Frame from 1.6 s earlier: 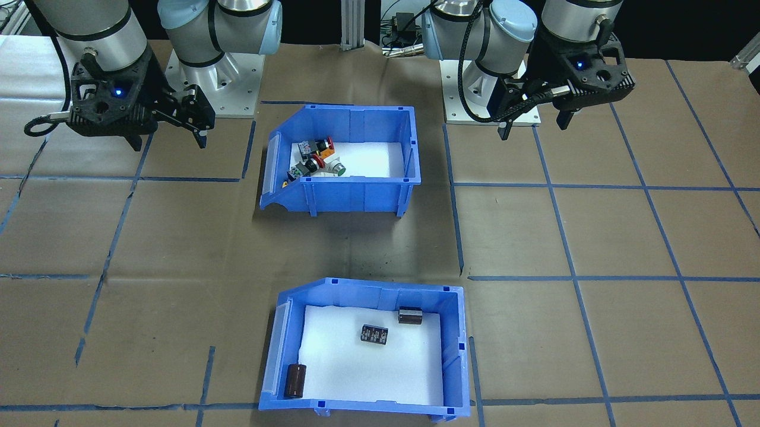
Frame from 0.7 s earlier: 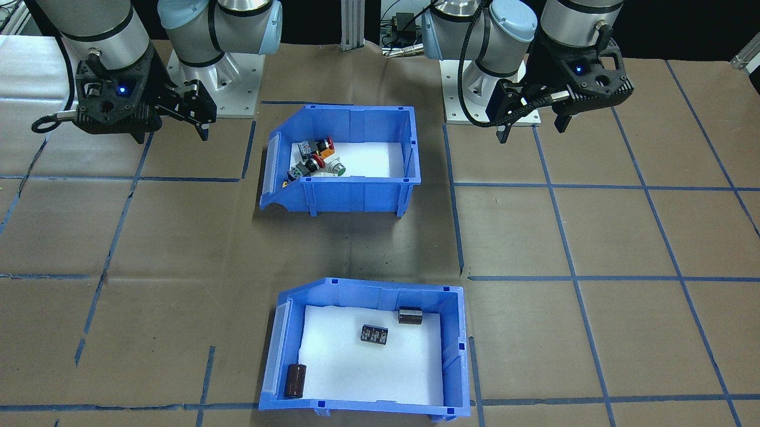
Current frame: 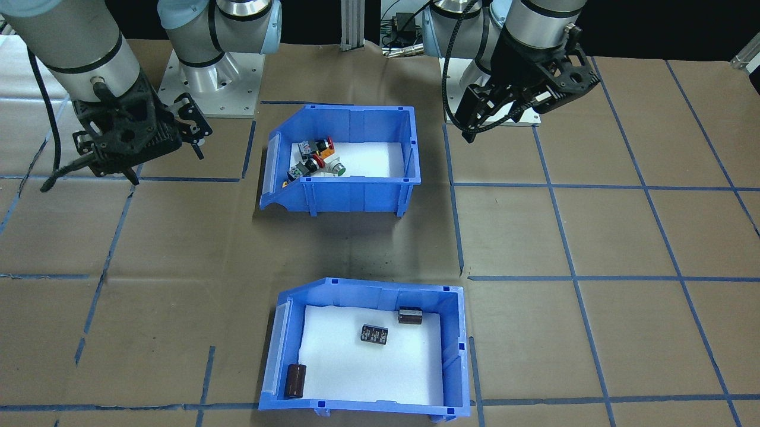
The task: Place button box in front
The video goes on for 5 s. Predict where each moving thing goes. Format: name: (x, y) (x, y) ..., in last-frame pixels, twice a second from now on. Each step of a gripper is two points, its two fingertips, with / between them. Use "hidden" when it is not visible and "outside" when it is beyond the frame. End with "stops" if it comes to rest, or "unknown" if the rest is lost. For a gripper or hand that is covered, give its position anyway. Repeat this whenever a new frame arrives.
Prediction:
blue bin with push buttons: (341, 160) (341, 160) (341, 160) (341, 160) (341, 160) (341, 160) (343, 161) (350, 170) (357, 226) (364, 283) (368, 333)
blue bin with black capacitors: (367, 349) (367, 349) (367, 349) (367, 349) (367, 349) (367, 349) (348, 357) (270, 376) (195, 336) (121, 295) (56, 258)
robot's left gripper: (510, 119)/(468, 138) (444, 99)/(417, 130) (387, 94)/(376, 125) (356, 90)/(352, 118) (359, 94)/(357, 122) (353, 121)/(353, 125) (350, 129)/(350, 129) (358, 130)/(358, 130) (397, 160)/(397, 160) (400, 219)/(400, 219) (373, 284)/(373, 284)
robot's right gripper: (199, 157)/(139, 180) (261, 206)/(218, 252) (354, 245)/(335, 298) (396, 256)/(391, 307) (397, 267)/(395, 304) (390, 290)/(390, 293) (383, 301)/(383, 303) (292, 325)/(291, 328) (162, 315)/(161, 318) (79, 256)/(77, 259) (78, 203)/(77, 206)

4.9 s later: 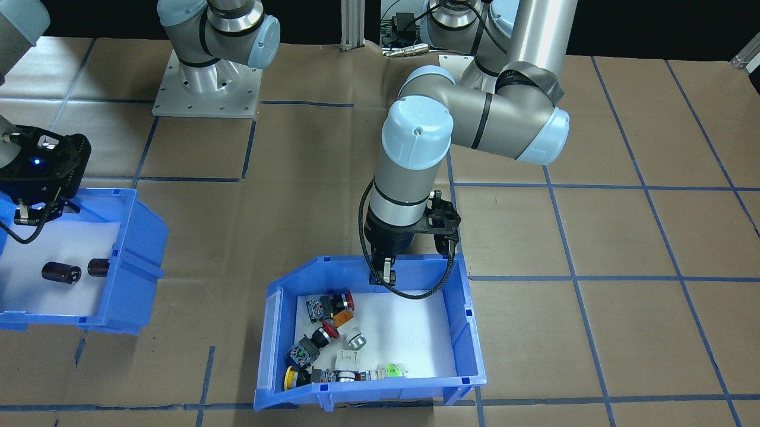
blue bin with push buttons: (370, 332) (348, 336) (328, 340) stops
blue bin with black capacitors: (55, 260) (66, 243) (78, 227) (91, 216) (104, 206) (119, 195) (168, 181) (218, 169) (278, 167) (304, 168) (313, 170)
robot's left gripper: (376, 278)/(376, 278) (352, 300)/(352, 300) (338, 290)/(338, 293) (341, 266)/(340, 309) (355, 251)/(354, 295) (422, 193)/(398, 232) (496, 144)/(447, 158) (499, 152)/(444, 143) (497, 159)/(443, 145) (517, 154)/(461, 142) (532, 153)/(476, 144)
robot's right gripper: (76, 208)/(75, 211) (89, 185)/(88, 188) (99, 179)/(98, 182) (107, 178)/(106, 181) (116, 171)/(115, 174) (143, 151)/(142, 154) (188, 139)/(187, 142) (246, 128)/(245, 131) (302, 127)/(301, 130) (327, 124)/(327, 134) (330, 112)/(328, 142)

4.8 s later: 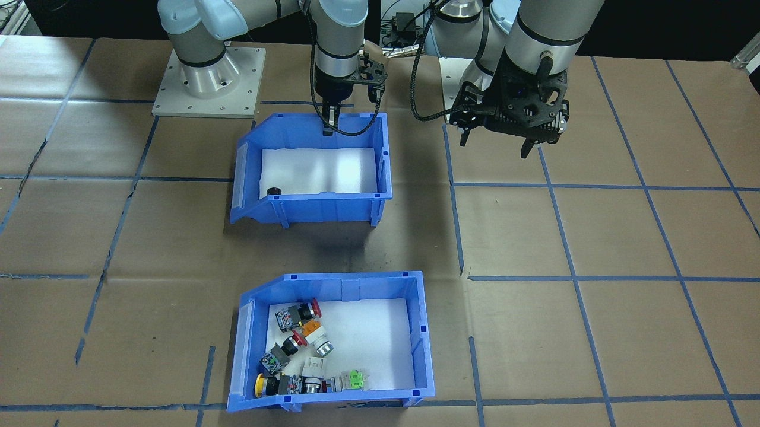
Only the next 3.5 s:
robot's left gripper: (523, 153)/(467, 142) (543, 149)/(488, 143) (547, 149)/(491, 143) (552, 145)/(495, 139) stops
robot's right gripper: (329, 112)/(328, 143) (328, 105)/(325, 136) (311, 102)/(298, 134) (254, 132)/(215, 159) (206, 152)/(146, 162) (198, 153)/(137, 152) (199, 145)/(140, 140) (201, 142)/(142, 138)

